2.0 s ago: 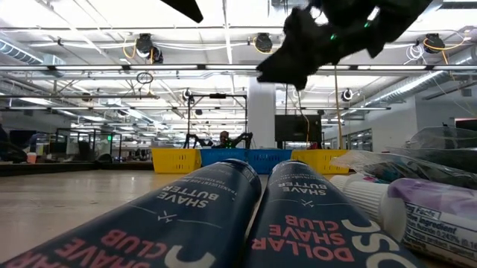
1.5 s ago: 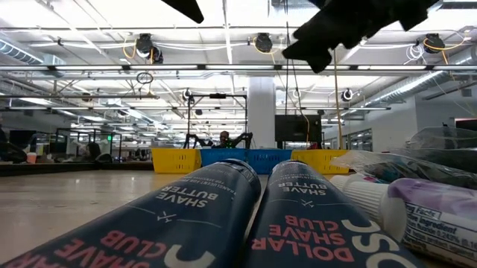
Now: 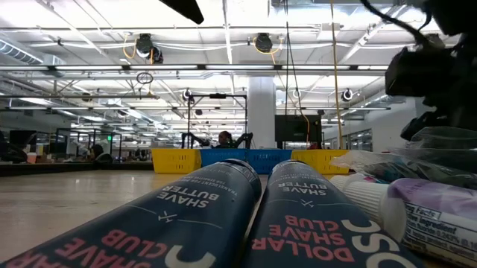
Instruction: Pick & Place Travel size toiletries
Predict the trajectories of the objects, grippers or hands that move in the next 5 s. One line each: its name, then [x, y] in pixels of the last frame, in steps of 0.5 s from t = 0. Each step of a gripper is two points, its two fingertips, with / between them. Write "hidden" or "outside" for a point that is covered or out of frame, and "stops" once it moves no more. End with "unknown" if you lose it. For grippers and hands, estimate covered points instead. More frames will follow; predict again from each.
round black item in clear wrapper: [449, 154] [449, 154] [449, 154] [447, 150] [415, 133] [345, 92] [300, 49] [289, 26] [283, 11] [282, 7] [278, 13]
robot's left gripper: [196, 19]/[203, 22] [196, 19]/[203, 22] [196, 19]/[203, 22] [196, 20]/[203, 24] [198, 25]/[205, 28] [199, 24]/[207, 27] [231, 6]/outside outside [267, 4]/outside outside [265, 3]/[266, 3]
robot's right gripper: [450, 170]/[431, 180] [471, 185]/[453, 195] outside [468, 190]/[468, 190] [401, 105]/[401, 105] [338, 45]/[338, 45] [314, 2]/[314, 2] outside outside stops

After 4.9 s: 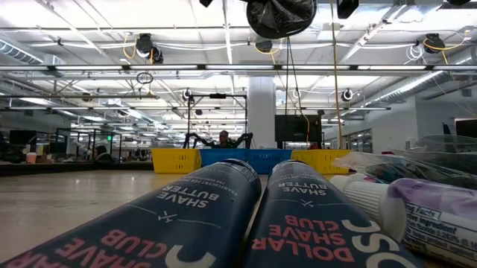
round black item in clear wrapper: [281, 10] [261, 33] [238, 68] [224, 101] [214, 121] [217, 137] [219, 138] hidden hidden hidden hidden
robot's left gripper: [267, 1]/[267, 1] [250, 22]/[250, 22] [232, 56]/[232, 56] [220, 103]/[221, 103] [209, 114]/[210, 114] [214, 132]/[215, 132] [215, 131]/[218, 132] [215, 132]/[223, 133] [228, 131]/[236, 131] [251, 126]/[257, 124] [291, 78]/[291, 66]
robot's right gripper: outside outside outside outside outside outside outside outside [377, 25]/[356, 45] outside/[463, 94] outside

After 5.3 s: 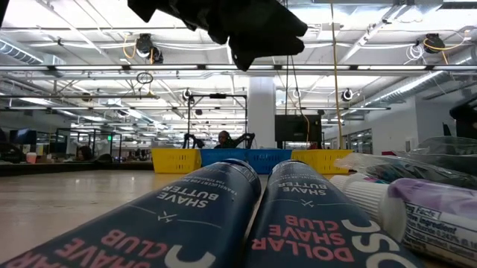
round black item in clear wrapper: [456, 164] [444, 162] [432, 162] [413, 158] [384, 149] hidden hidden hidden hidden hidden [391, 136]
purple and white toothpaste tube: [421, 216] [414, 217] [411, 218] stops
long dark item in clear bag: [414, 171] [404, 170] [389, 170] [380, 171] stops
robot's left gripper: [304, 49]/[303, 32] [303, 52]/[304, 37] stops
robot's right gripper: outside outside outside/[439, 194] [421, 203]/[420, 202] [407, 149]/[407, 149] [386, 85]/[386, 85] [440, 127]/[432, 128] [470, 151]/[423, 152] [470, 214]/[425, 205] [437, 176]/[436, 176] [397, 77]/[397, 77]

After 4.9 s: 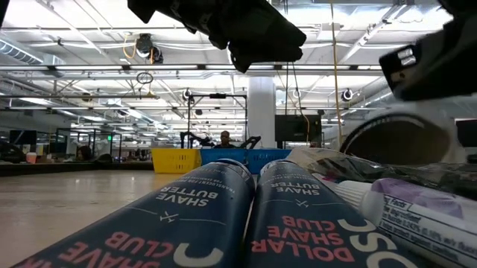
round black item in clear wrapper: [397, 144] [371, 104] [342, 69] [328, 42] [322, 35] [319, 39] [300, 61] [278, 87] [250, 106] [229, 118] [223, 123]
robot's left gripper: [302, 55]/[302, 41] [309, 42]/[309, 28] [314, 33]/[318, 20] [315, 31]/[320, 18] [316, 27]/[319, 21] [316, 28]/[316, 27] [304, 50]/[305, 50] [279, 80]/[280, 80] [249, 102]/[249, 102] [229, 118]/[229, 118] [226, 120]/[226, 121]
robot's right gripper: [408, 98]/[408, 98] [371, 23]/[371, 23] [339, 14]/[339, 14] outside outside outside outside stops

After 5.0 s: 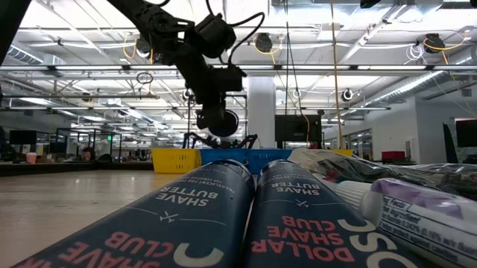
round black item in clear wrapper: [223, 123] [221, 132] [220, 140] [219, 146] hidden hidden hidden hidden hidden hidden hidden
robot's left gripper: [226, 120]/[226, 121] [224, 127]/[223, 131] [218, 128]/[217, 133] [221, 131]/[221, 135] [218, 119]/[218, 124] [231, 118]/[232, 118] [255, 88]/[254, 83] [266, 124]/[267, 121] [273, 124]/[274, 120] [276, 119]/[277, 115] [276, 119]/[278, 115]
robot's right gripper: outside outside outside outside outside [331, 12]/[324, 23] [347, 72]/[336, 79] [352, 140]/[340, 136] [352, 189]/[338, 176] [341, 195]/[329, 180] [336, 197]/[336, 196]

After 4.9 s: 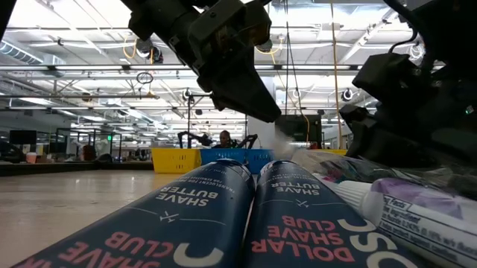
purple and white toothpaste tube: [298, 157] [305, 134] [305, 85] [312, 64] [313, 50] [312, 48] [311, 51] [282, 59] [219, 76] [191, 100] [183, 114]
robot's left gripper: [276, 119]/[278, 115] [276, 119]/[278, 115] [280, 115]/[282, 113] [302, 74]/[304, 72] [298, 16]/[301, 12] [300, 18]/[302, 15] [300, 17]/[301, 16] [279, 32]/[280, 32] [215, 55]/[216, 55] [194, 85]/[195, 85] [186, 100]/[187, 100]
robot's right gripper: [337, 197]/[335, 196] [330, 180]/[330, 180] [335, 108]/[335, 108] [336, 86]/[336, 86] [336, 76]/[336, 76] [335, 74]/[335, 74] [336, 75]/[336, 75] [348, 93]/[344, 93] [350, 93]/[344, 93] [347, 87]/[342, 88] [347, 86]/[341, 88]

